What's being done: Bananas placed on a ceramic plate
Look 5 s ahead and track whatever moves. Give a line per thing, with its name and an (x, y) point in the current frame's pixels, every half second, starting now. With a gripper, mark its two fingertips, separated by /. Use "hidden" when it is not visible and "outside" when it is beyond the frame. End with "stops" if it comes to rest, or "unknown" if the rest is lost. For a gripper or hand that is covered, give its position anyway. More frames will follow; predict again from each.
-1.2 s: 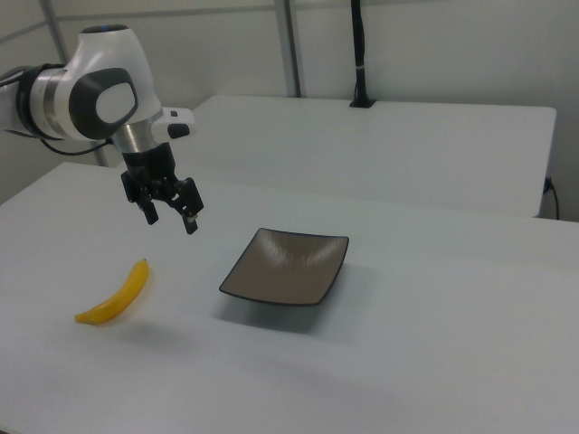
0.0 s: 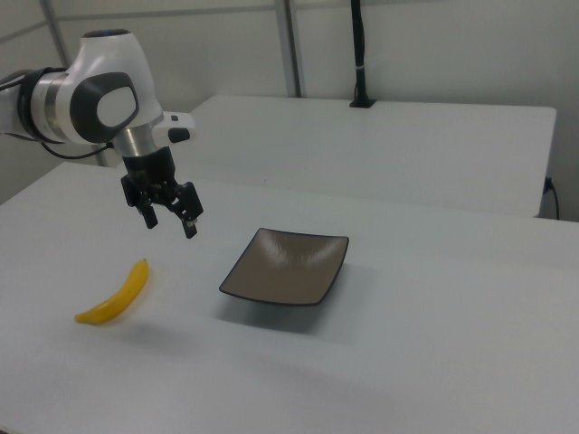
yellow banana: (119, 298) (119, 298) (119, 298) (119, 298) (119, 298) (140, 277) (165, 252) (204, 248) (257, 268) (278, 274) (283, 273)
gripper: (191, 236)/(156, 228) (166, 248)/(129, 240) (147, 268)/(112, 259) (138, 289)/(105, 279) (137, 302)/(110, 294) (130, 293)/(119, 290) (157, 256)/(146, 253) (223, 241)/(211, 238) (268, 247)/(254, 245) (286, 242)/(249, 235) (247, 234)/(213, 224)

